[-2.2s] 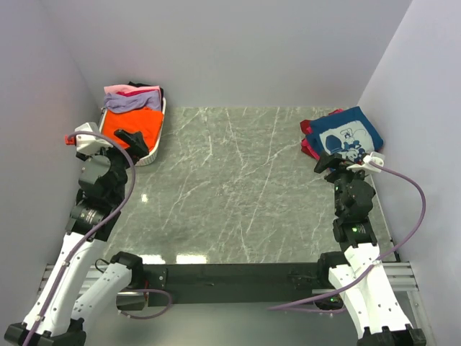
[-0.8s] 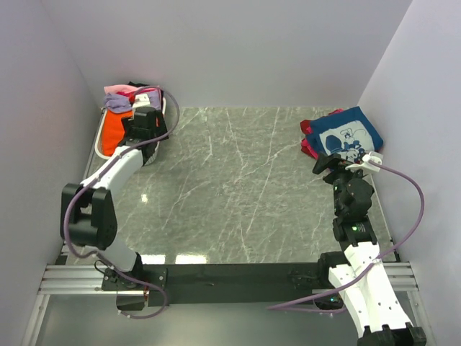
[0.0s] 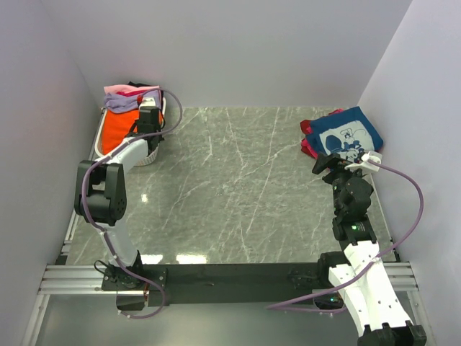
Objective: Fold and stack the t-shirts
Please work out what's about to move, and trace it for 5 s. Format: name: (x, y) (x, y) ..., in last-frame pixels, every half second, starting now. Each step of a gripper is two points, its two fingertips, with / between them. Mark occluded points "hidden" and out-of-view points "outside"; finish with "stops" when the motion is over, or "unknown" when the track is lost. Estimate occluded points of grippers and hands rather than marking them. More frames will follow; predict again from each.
orange t-shirt: (132, 131) (140, 126) (180, 129) (208, 152) (213, 172) (214, 170) (214, 170) (214, 170) (214, 170) (216, 169) (232, 178)
robot's left gripper: (152, 136)/(152, 136) (144, 119)/(144, 119) (190, 100)/(190, 100) (207, 138)/(212, 139) (193, 147)/(214, 148) (164, 164)/(187, 160) (165, 171)/(187, 166) (168, 172)/(189, 167) (168, 172)/(190, 168) (169, 172)/(191, 168) (175, 172)/(196, 169)
robot's right gripper: (321, 152)/(342, 160) (320, 153)/(341, 161) (319, 151)/(339, 158) (315, 153)/(334, 159) (260, 168)/(277, 166) (214, 189)/(230, 182) (207, 195)/(222, 188) (213, 193)/(220, 190) (221, 189)/(222, 189) (221, 178)/(221, 178) (239, 168)/(239, 168)

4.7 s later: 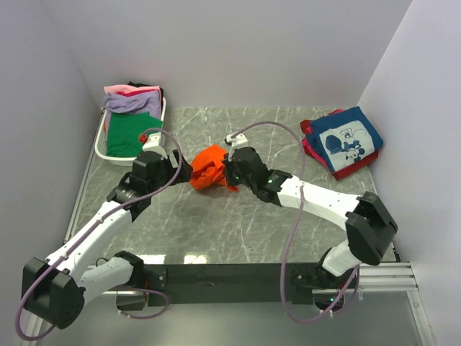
orange t-shirt: (218, 168) (245, 186) (256, 184) (264, 182) (265, 184) (267, 185) (267, 186) (267, 186) (267, 183) (257, 155) (255, 166)
robot's left gripper: (170, 171)/(191, 168) (184, 168)/(205, 166) (220, 155)/(239, 157) (250, 161)/(267, 164) (266, 171)/(271, 172) (263, 168)/(265, 168) (274, 175)/(281, 177) (271, 178)/(279, 180) (273, 176)/(273, 176) (210, 128)/(210, 128) (195, 172)/(211, 169)
robot's right gripper: (223, 172)/(223, 172) (251, 160)/(251, 160) (284, 155)/(284, 155) (286, 155)/(286, 155) (291, 157)/(291, 157) (293, 156)/(293, 156) (293, 157)/(293, 157) (293, 157)/(293, 157) (293, 157)/(293, 157) (296, 133)/(296, 133) (292, 149)/(292, 149)

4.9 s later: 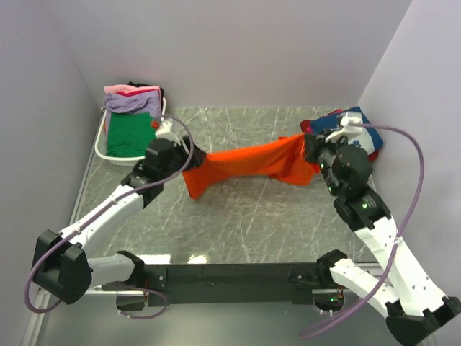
orange t-shirt: (256, 162) (254, 181) (254, 192) (254, 192) (254, 192) (252, 189) (234, 152) (236, 151) (204, 178) (173, 195) (174, 198)
robot's left gripper: (191, 157)/(206, 154) (204, 160)/(223, 158) (222, 169)/(240, 169) (231, 177)/(247, 179) (236, 180)/(240, 181) (232, 169)/(232, 169) (195, 114)/(195, 114) (181, 98)/(181, 98) (178, 105)/(178, 105) (187, 150)/(187, 150) (167, 147)/(167, 147)
robot's right gripper: (304, 134)/(304, 134) (258, 190)/(258, 190) (257, 210)/(257, 210) (259, 212)/(259, 212) (259, 211)/(259, 211) (264, 203)/(264, 203) (277, 135)/(277, 135) (318, 113)/(318, 113) (352, 109)/(352, 109) (222, 174)/(232, 169) (188, 212)/(199, 203)

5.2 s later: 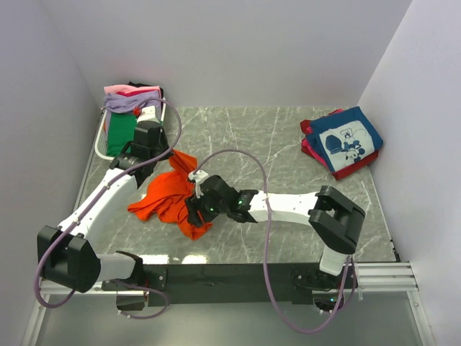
orange t-shirt: (174, 198) (192, 194) (211, 190) (242, 193) (243, 193) (243, 193) (244, 183) (247, 169) (249, 172) (254, 189) (254, 189)
robot's left gripper: (167, 147)/(167, 147) (167, 146)/(167, 146) (166, 144)/(166, 144) (194, 171)/(194, 171) (197, 180)/(197, 180) (198, 183)/(198, 183) (184, 171)/(184, 171) (171, 128)/(171, 128) (184, 134)/(185, 133) (179, 163)/(198, 160) (177, 164)/(190, 161)
robot's right gripper: (188, 220)/(199, 211) (191, 215)/(195, 212) (238, 175)/(238, 175) (263, 177)/(281, 175) (266, 181)/(281, 181) (263, 188)/(275, 189) (269, 182)/(269, 182) (299, 153)/(299, 153) (309, 156)/(309, 156) (305, 169)/(305, 169) (306, 167)/(306, 167)

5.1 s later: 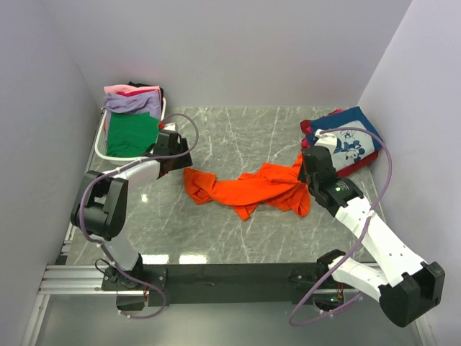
orange t-shirt: (254, 189) (254, 189) (254, 189) (249, 183) (234, 182) (227, 183) stops
robot's left gripper: (177, 164)/(191, 161) (178, 168)/(189, 166) (185, 170)/(188, 170) (178, 160)/(178, 160) (146, 137)/(146, 137) (150, 145)/(150, 145) (152, 146)/(152, 146) (152, 147)/(152, 147) stops
robot's right gripper: (306, 167)/(306, 167) (305, 168)/(305, 168) (305, 169)/(305, 169) (303, 169)/(303, 169) (273, 180)/(284, 181) (263, 190)/(280, 190) (264, 199)/(281, 199) (267, 201)/(281, 202) (270, 198)/(277, 198) (274, 197)/(274, 197) (278, 166)/(278, 166)

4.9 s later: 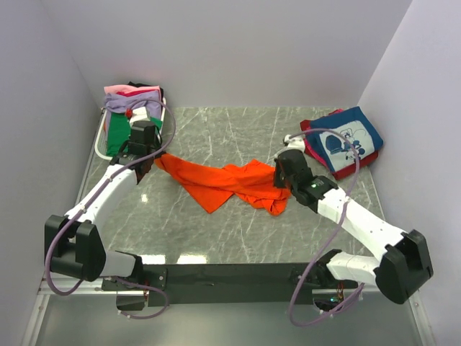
orange t-shirt: (228, 183) (230, 172) (230, 147) (252, 156) (267, 171) (250, 201) (227, 197) stops
robot's left gripper: (156, 147)/(156, 147) (155, 141)/(155, 141) (144, 103)/(144, 103) (117, 88)/(117, 88) (105, 102)/(105, 102) (168, 130)/(171, 129) (157, 108)/(180, 102) (194, 146)/(214, 144) (209, 160)/(228, 159) (220, 166)/(238, 165) (235, 167)/(251, 166)
robot's right gripper: (276, 175)/(276, 175) (288, 137)/(288, 137) (315, 100)/(315, 100) (379, 87)/(379, 87) (459, 109)/(459, 109) (298, 93)/(298, 93) (272, 103)/(295, 103) (262, 146)/(280, 146) (261, 161)/(277, 161) (264, 168)/(280, 169) (274, 165)/(287, 167)

